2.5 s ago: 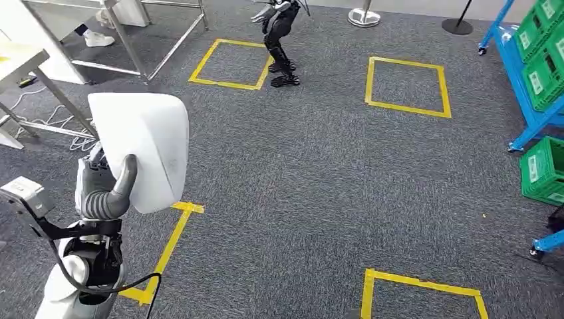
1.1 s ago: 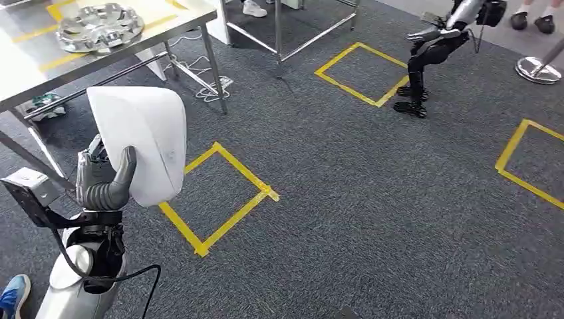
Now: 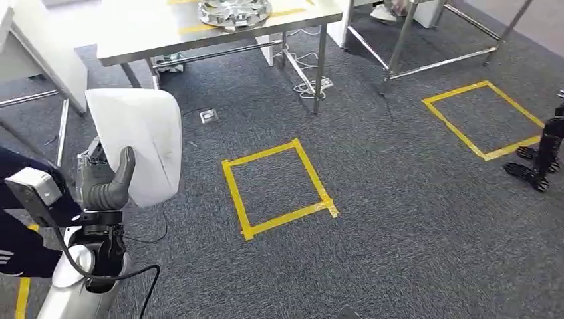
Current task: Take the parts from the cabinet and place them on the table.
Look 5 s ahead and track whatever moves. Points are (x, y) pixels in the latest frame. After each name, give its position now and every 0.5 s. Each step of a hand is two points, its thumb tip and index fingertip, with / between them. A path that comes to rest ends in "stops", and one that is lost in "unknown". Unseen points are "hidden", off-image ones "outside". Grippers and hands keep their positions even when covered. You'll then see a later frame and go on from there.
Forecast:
white plastic mirror cover: (138, 144) (134, 142) (133, 142) (132, 146) (145, 139) (163, 128) (183, 121) (180, 124) (173, 111) (169, 116) (167, 120)
left robot hand: (129, 148)/(112, 131) (126, 146)/(109, 129) (126, 145)/(108, 129) (125, 149)/(107, 133) (140, 140)/(124, 125) (159, 129)/(145, 113) (180, 120)/(166, 105) (179, 123)/(165, 107) (174, 111)/(160, 96) (170, 117)/(156, 101) (168, 120)/(154, 105)
human hand: outside outside (74, 171)/(81, 183) (98, 142)/(102, 156) (108, 130)/(109, 143) (116, 122)/(114, 133) (125, 119)/(126, 131) (136, 119)/(133, 131) (129, 118)/(127, 131) (130, 117)/(129, 130) (126, 122)/(124, 134)

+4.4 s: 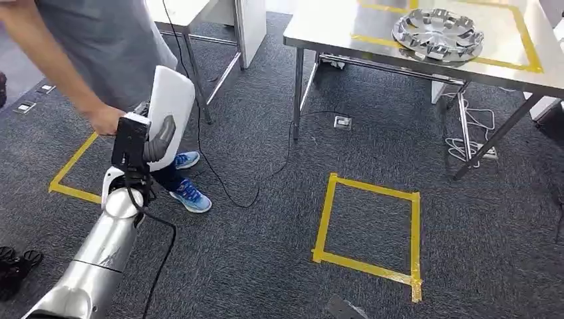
white plastic mirror cover: (169, 115) (168, 119) (167, 123) (169, 125) (170, 124) (167, 125) (158, 123) (151, 123) (146, 124) (141, 125) (139, 124)
left robot hand: (170, 116)/(156, 100) (169, 120)/(155, 104) (168, 123)/(154, 108) (170, 125)/(156, 110) (170, 123)/(156, 108) (168, 122)/(154, 107) (160, 121)/(144, 106) (153, 121)/(137, 106) (148, 121)/(132, 107) (144, 121)/(127, 108) (142, 119)/(125, 107)
human hand: (131, 116)/(130, 130) (127, 121)/(125, 133) (124, 124)/(122, 136) (125, 127)/(122, 138) (113, 137)/(113, 149) (99, 144)/(97, 157) (72, 158)/(72, 171) (52, 168)/(53, 183) (35, 176)/(38, 192) (18, 184)/(23, 201) outside

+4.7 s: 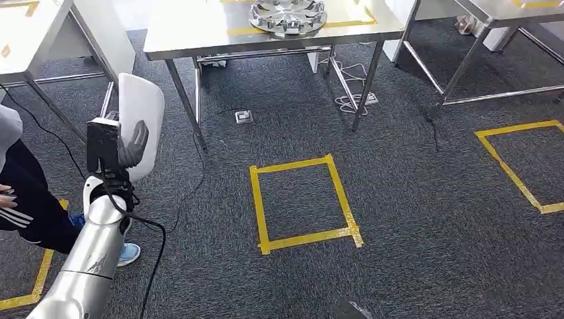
white plastic mirror cover: (139, 125) (140, 123) (140, 121) (139, 120) (135, 122) (117, 124) (78, 124) (63, 123) (52, 122) (51, 119) (50, 117)
left robot hand: (142, 121)/(125, 108) (142, 119)/(125, 106) (142, 116)/(126, 104) (141, 115)/(125, 103) (137, 116)/(121, 104) (118, 117)/(101, 106) (78, 116)/(58, 109) (63, 115)/(42, 109) (52, 113)/(31, 107) (53, 111)/(29, 100) (53, 110)/(26, 94)

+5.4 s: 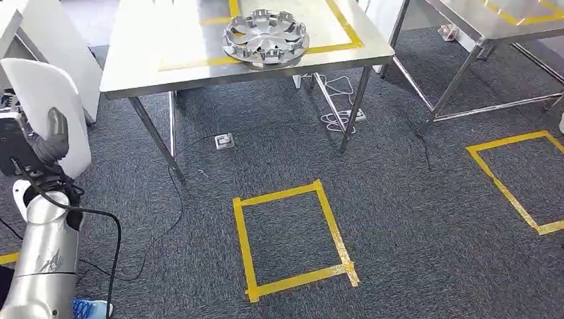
white plastic mirror cover: (49, 115) (59, 103) (72, 94) (82, 93) (85, 98) (88, 101) (75, 104) (69, 109) (65, 113) (62, 118) (62, 119)
left robot hand: (54, 108)/(25, 89) (64, 97)/(38, 85) (76, 89)/(53, 81) (86, 88)/(65, 79) (90, 91)/(69, 82) (92, 94)/(72, 85) (79, 96)/(59, 89) (74, 100)/(53, 94) (70, 104)/(49, 98) (67, 108)/(46, 103) (67, 109)/(47, 105)

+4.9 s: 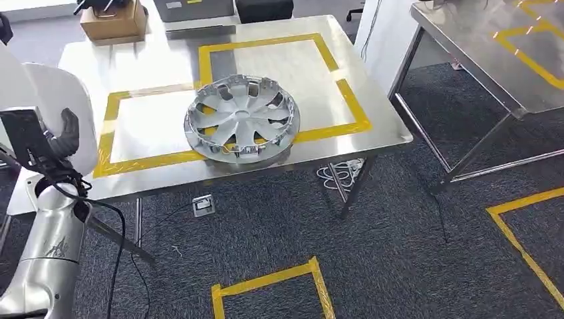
white plastic mirror cover: (61, 119) (69, 122) (73, 126) (76, 136) (78, 158) (76, 172) (77, 171) (82, 169) (87, 167) stops
left robot hand: (66, 108)/(46, 104) (71, 111)/(53, 107) (76, 115)/(58, 112) (83, 126)/(62, 121) (95, 146)/(68, 136) (107, 156)/(72, 143) (114, 151)/(74, 135) (112, 141)/(94, 126) (110, 132)/(114, 116) (136, 139)/(149, 122) (156, 147)/(171, 130)

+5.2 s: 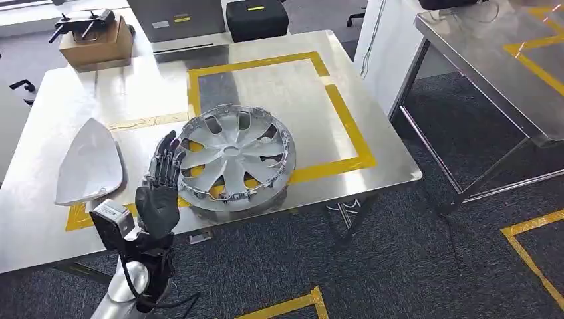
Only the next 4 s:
white plastic mirror cover: (89, 166) (88, 167) (95, 164) (100, 154) (104, 144) (110, 126) (119, 107) (134, 89) (148, 71)
left robot hand: (159, 148)/(174, 131) (159, 148)/(175, 131) (159, 159)/(173, 143) stops

